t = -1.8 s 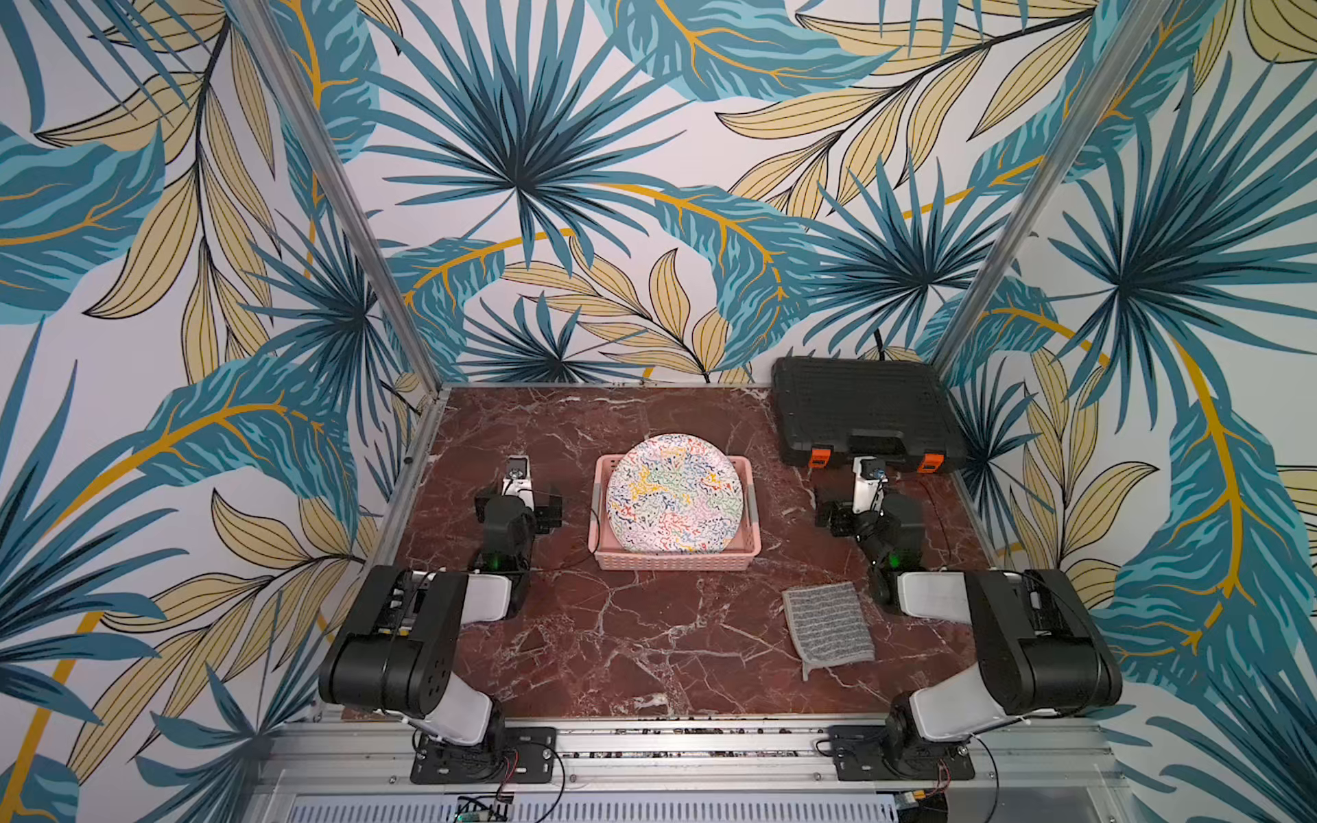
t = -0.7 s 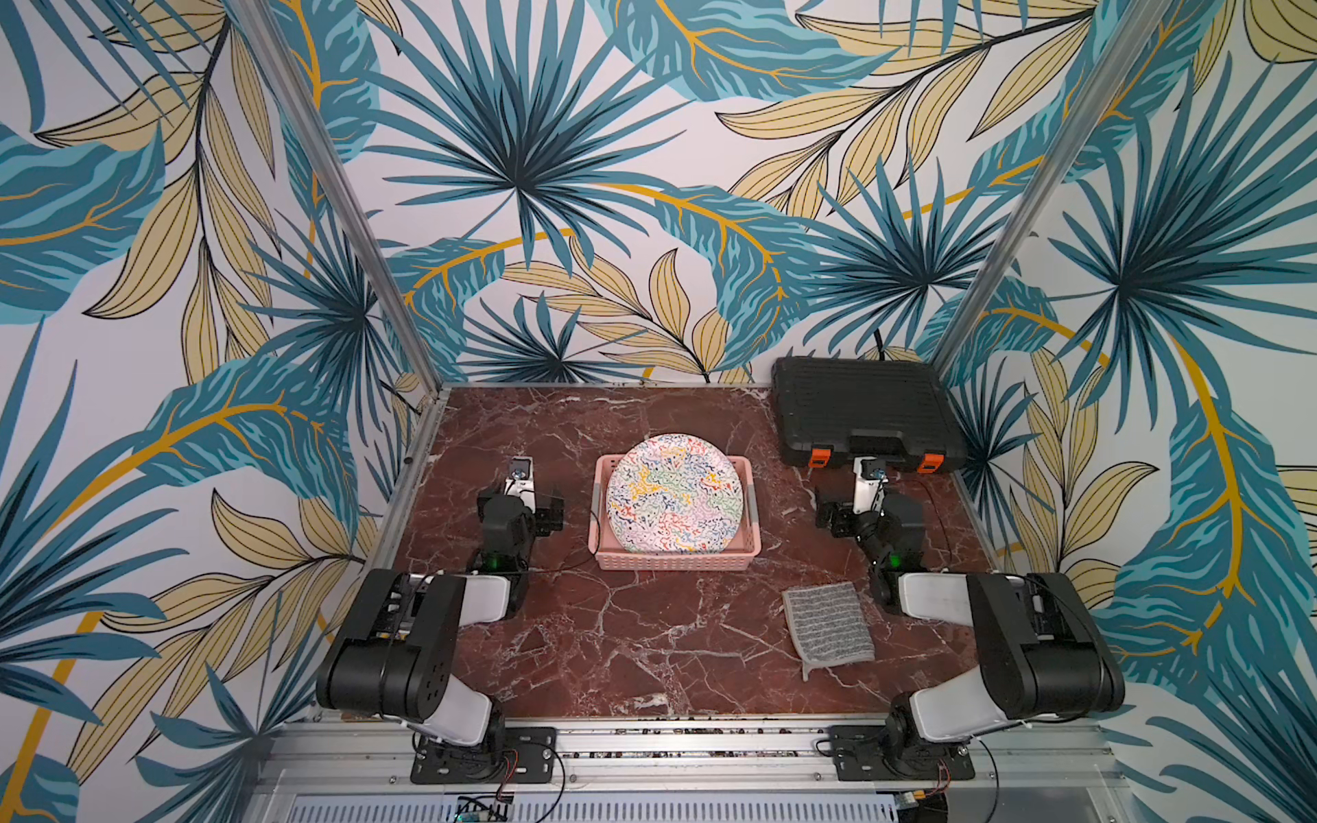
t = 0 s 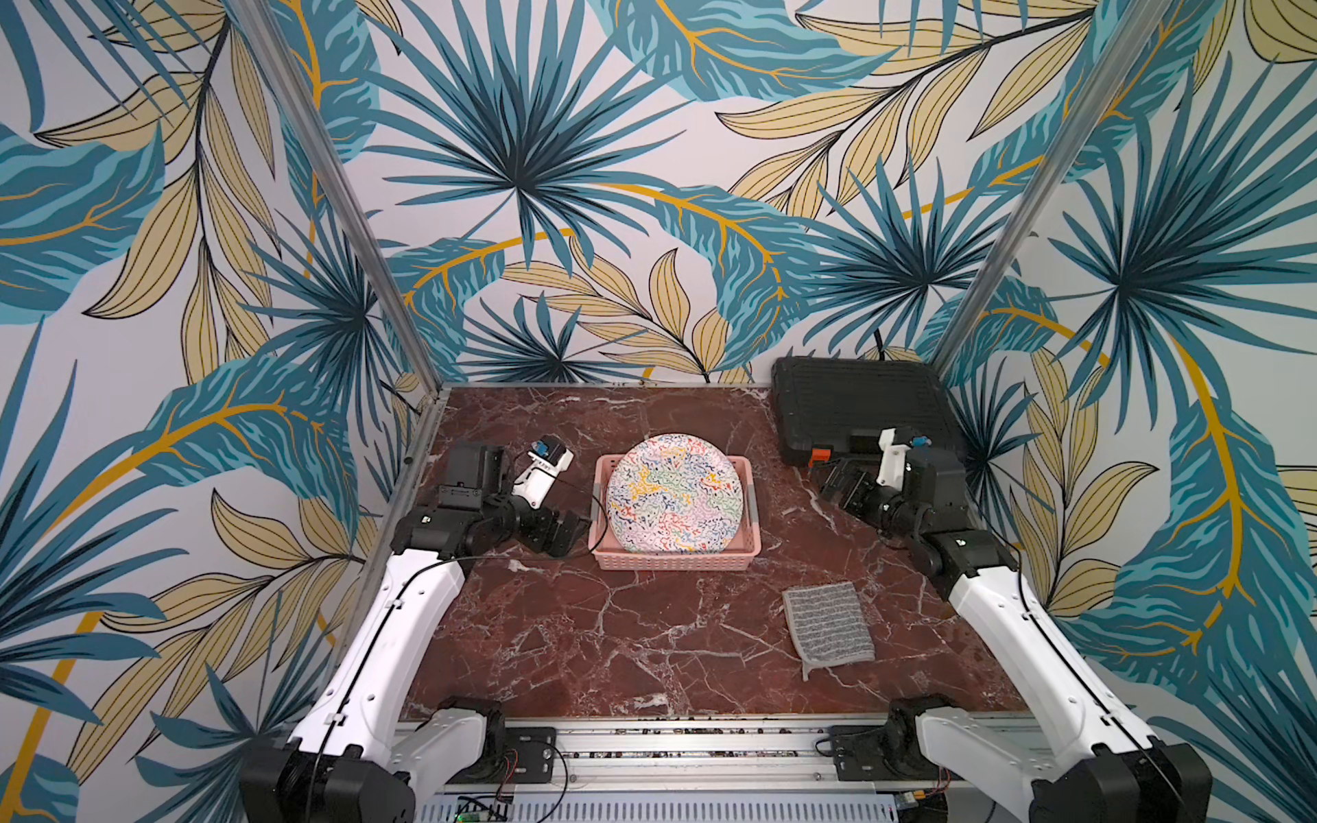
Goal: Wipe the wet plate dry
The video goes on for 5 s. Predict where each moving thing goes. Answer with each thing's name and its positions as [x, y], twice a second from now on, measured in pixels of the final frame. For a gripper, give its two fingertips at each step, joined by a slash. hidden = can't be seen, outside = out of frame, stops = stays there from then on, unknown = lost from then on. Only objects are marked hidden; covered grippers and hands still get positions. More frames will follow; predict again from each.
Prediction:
robot's left gripper: [545, 496]/[589, 524] [562, 536]/[601, 551] [571, 528]/[609, 540] [578, 521]/[613, 532] [580, 525]/[615, 535] [583, 530]/[617, 541] [584, 533]/[619, 544] [581, 536]/[614, 546] [579, 536]/[613, 546] [580, 535]/[614, 545] [574, 522]/[614, 538]
robot's right gripper: [813, 468]/[852, 490] [729, 505]/[769, 505] [712, 491]/[747, 484] [709, 480]/[740, 472] [709, 483]/[737, 474] [706, 491]/[728, 485] [703, 495]/[720, 493] [702, 494]/[713, 494] [698, 496]/[706, 496] [691, 486]/[695, 486] [697, 482]/[698, 482]

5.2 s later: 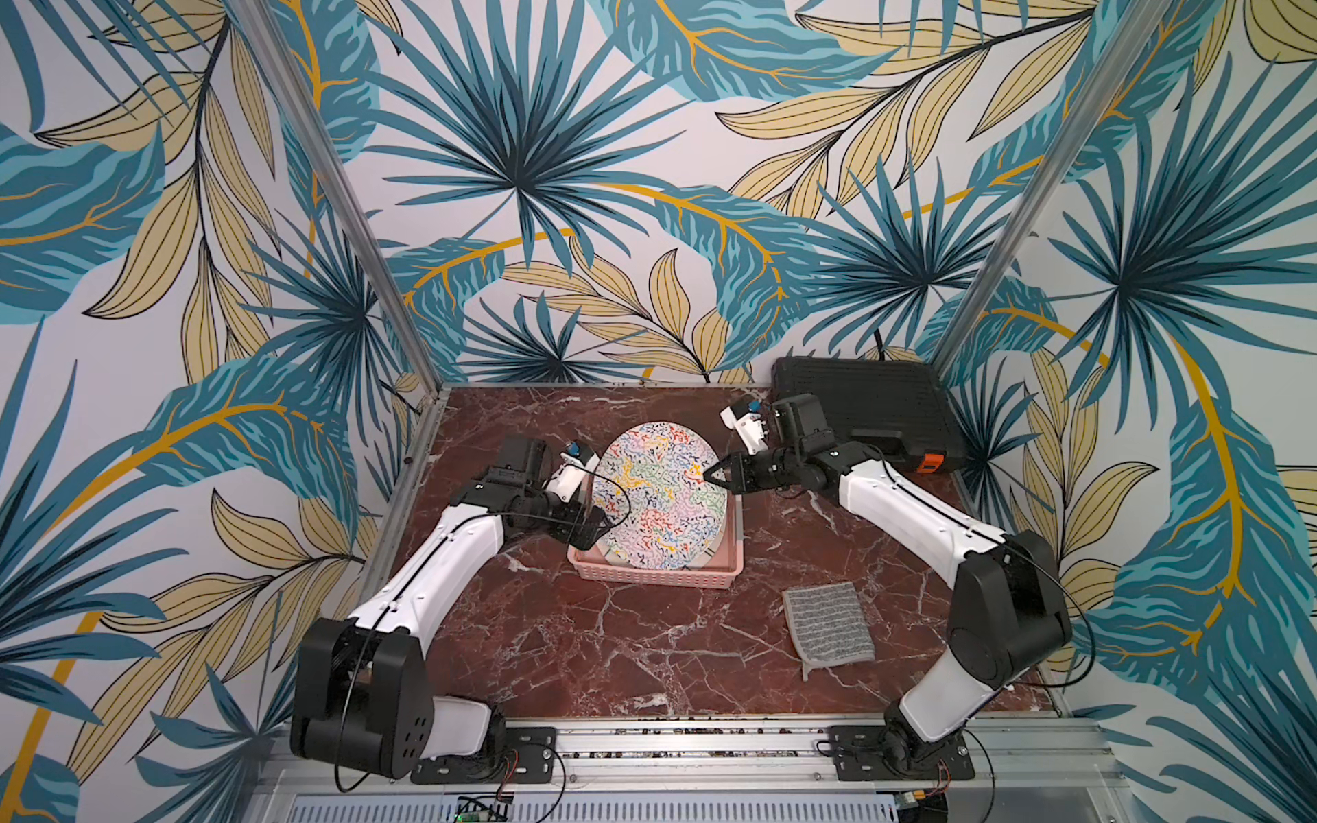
multicolored speckled plate: [661, 498] [668, 504] [674, 511] [677, 518] [677, 523] [673, 524] [662, 518] [652, 510] stops
gray cloth: [827, 628] [827, 628] [827, 628] [827, 628] [827, 628] [827, 628] [827, 628] [827, 628] [821, 623] [803, 611] [809, 589]
robot's left gripper: [570, 505]/[610, 527] [560, 477]/[602, 511] [598, 507]/[626, 537] [590, 497]/[624, 524] [608, 507]/[631, 525] [616, 518]/[622, 522] [617, 519]/[619, 521] [605, 511]/[607, 512] stops
robot's right gripper: [705, 477]/[706, 476] [729, 474]/[730, 474] [731, 499]/[732, 498] [749, 501]/[750, 500] [736, 501]/[736, 501] [731, 501]/[731, 501] [747, 491]/[771, 487] [814, 580]/[856, 586] [803, 610]/[842, 618] [780, 598]/[815, 610] [807, 593]/[810, 594]

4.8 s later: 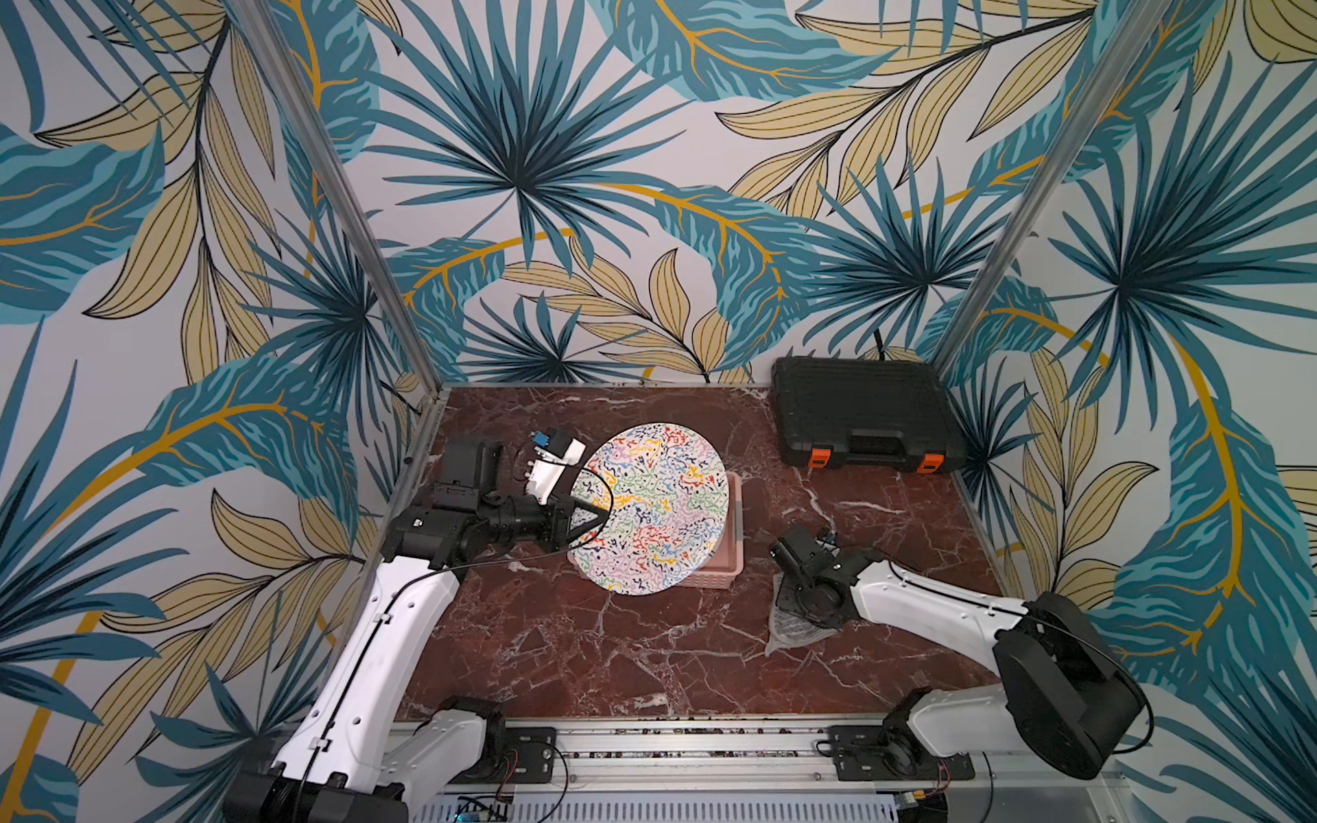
gray cloth: [805, 609] [804, 557] [761, 524] [718, 490] [637, 490] [656, 501] [678, 512] [631, 541] [668, 555] [645, 568] [632, 569]
robot's right gripper: [797, 602]/[804, 604] [802, 526]/[804, 526] [654, 449]/[656, 448] [691, 461]/[694, 460] [641, 469]/[644, 469] [622, 489]/[625, 488] [701, 492]/[704, 492] [602, 529]/[605, 527] [679, 537]/[682, 536] [613, 556]/[616, 555] [629, 558]/[632, 557]

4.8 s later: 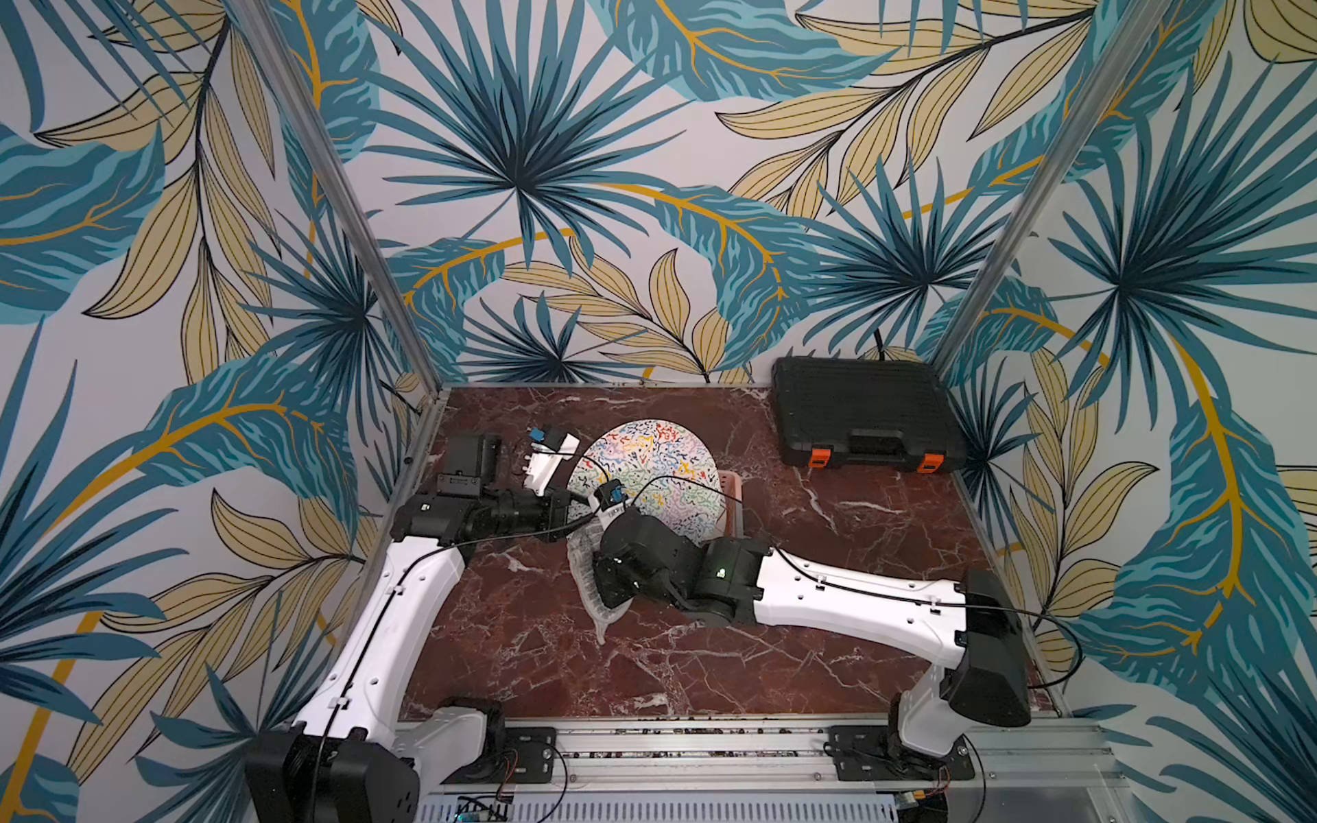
multicolored speckled plate: [646, 504] [646, 503] [644, 502] [648, 506] [651, 509] [657, 518] [667, 539] stops
gray cloth: [603, 578] [666, 558] [671, 556] [708, 529] [746, 503] [761, 466] [687, 411] [623, 437] [636, 456] [667, 464] [689, 471]
robot's left gripper: [601, 509]/[603, 510] [601, 508]/[603, 508] [600, 507]/[602, 508] [600, 507]/[602, 508] [603, 511]/[605, 512] [609, 518]/[611, 520] [624, 536]/[625, 539] [628, 527]/[630, 531] [630, 524]/[631, 528] [630, 527]/[631, 531] [620, 516]/[622, 520]
robot's right gripper: [596, 556]/[599, 555] [692, 543]/[695, 542] [666, 537]/[668, 536] [672, 530]/[675, 530] [737, 514]/[739, 514] [771, 443]/[773, 443] [678, 393]/[680, 394] [619, 444]/[620, 445] [630, 471]/[632, 471] [677, 476]/[678, 477] [710, 483]/[711, 484]

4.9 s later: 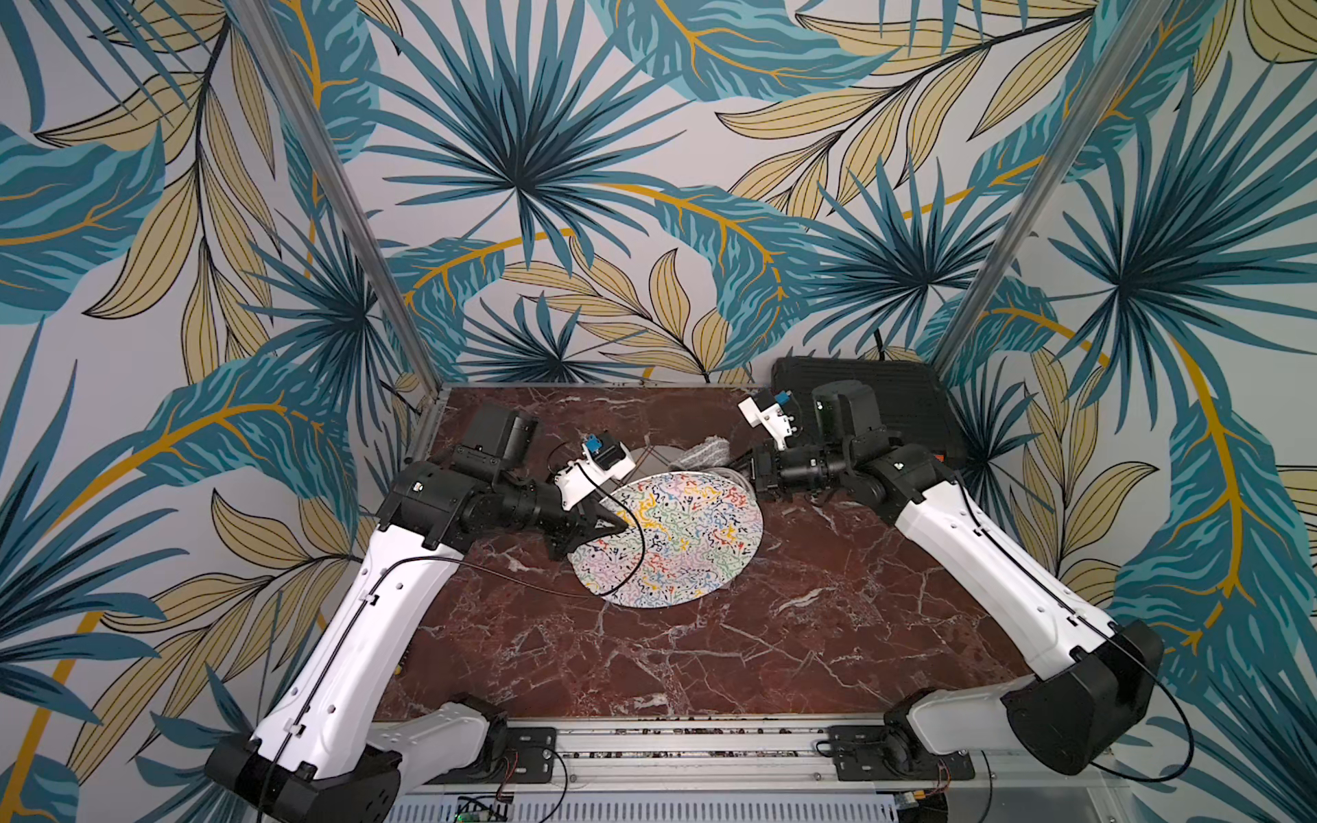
multicolored speckled plate: [667, 537] [666, 531] [665, 525] [665, 510] [663, 497] [652, 490] [644, 477] [646, 475] [645, 468] [645, 465] [654, 477]
gray cloth: [685, 469] [704, 477] [722, 486] [730, 500] [734, 518] [718, 545] [708, 562] [663, 580] [621, 573] [580, 556] [549, 523]
robot's left gripper: [623, 520]/[625, 523] [620, 506]/[622, 509] [622, 480]/[623, 482] [619, 470]/[620, 471] [615, 460]/[616, 460] [607, 449]/[608, 448] [600, 444]/[602, 443] [600, 444]/[601, 443] [598, 439]/[599, 438] [596, 435]/[597, 434] [603, 446]/[604, 446]
robot's right gripper: [708, 482]/[709, 483] [717, 483]/[718, 484] [723, 492]/[724, 493] [730, 494]/[731, 495] [723, 504]/[724, 504] [712, 532]/[713, 532] [701, 543]/[703, 542] [663, 561]/[665, 559] [623, 554]/[626, 552] [588, 537]/[591, 535] [558, 495]/[561, 494]

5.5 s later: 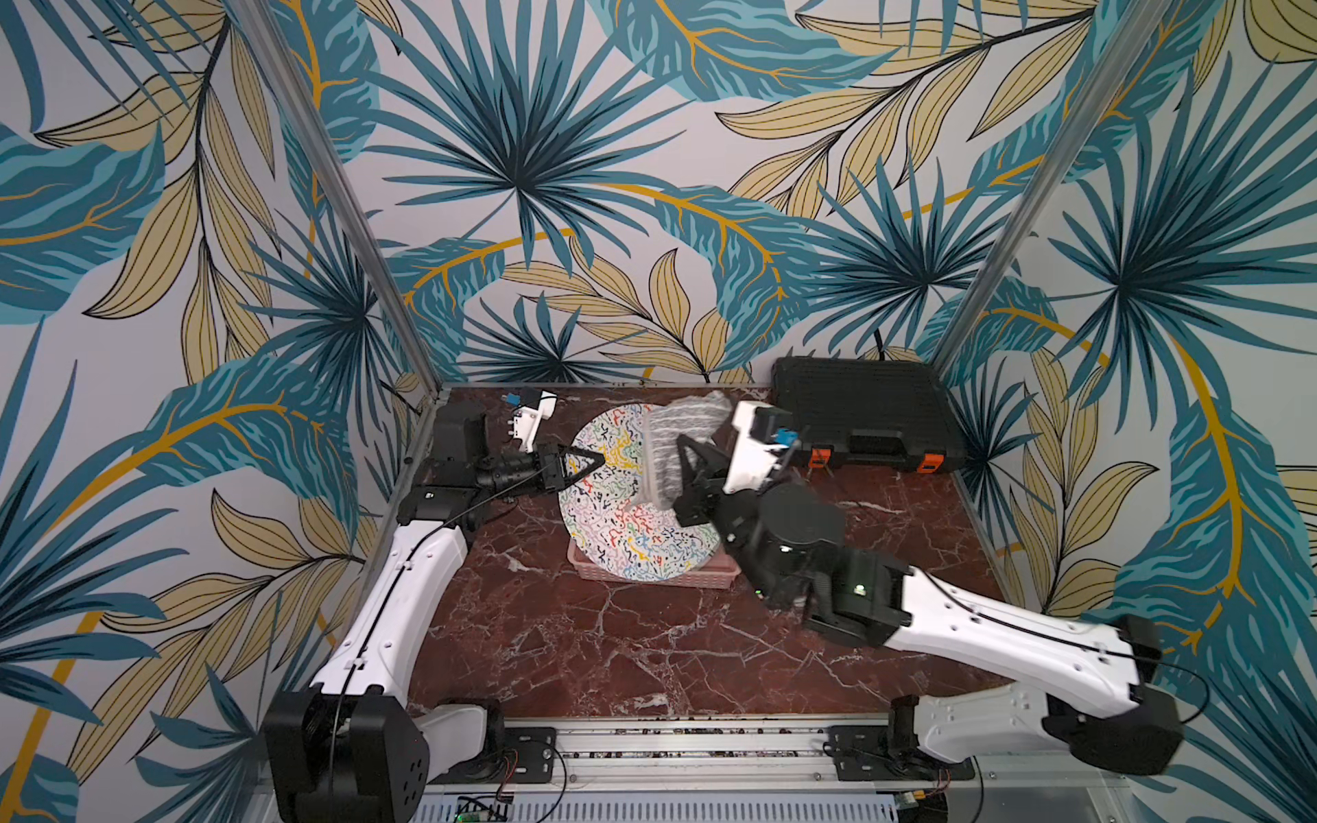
multicolored speckled plate: [648, 492] [642, 500] [628, 491] [614, 481] [530, 452] [514, 461] [523, 457] [539, 449] stops
gray cloth: [681, 451] [887, 535] [862, 552] [836, 569] stops
robot's left gripper: [600, 459]/[602, 458] [598, 464]/[600, 464] [598, 464]/[599, 464] [585, 456]/[588, 456] [480, 442]/[482, 440] [465, 451]/[467, 448] [486, 435]/[488, 433] [480, 446]/[491, 439] [482, 453]/[492, 446] [484, 458]/[496, 452] [478, 437]/[511, 435]
robot's right gripper: [681, 438]/[684, 438] [892, 522]/[895, 523] [839, 554]/[861, 566] [832, 525]/[880, 551] [807, 537]/[855, 557] [805, 535]/[853, 554] [804, 536]/[852, 554] [803, 537]/[851, 554] [804, 536]/[853, 553] [782, 529]/[829, 542] [710, 496]/[751, 498]

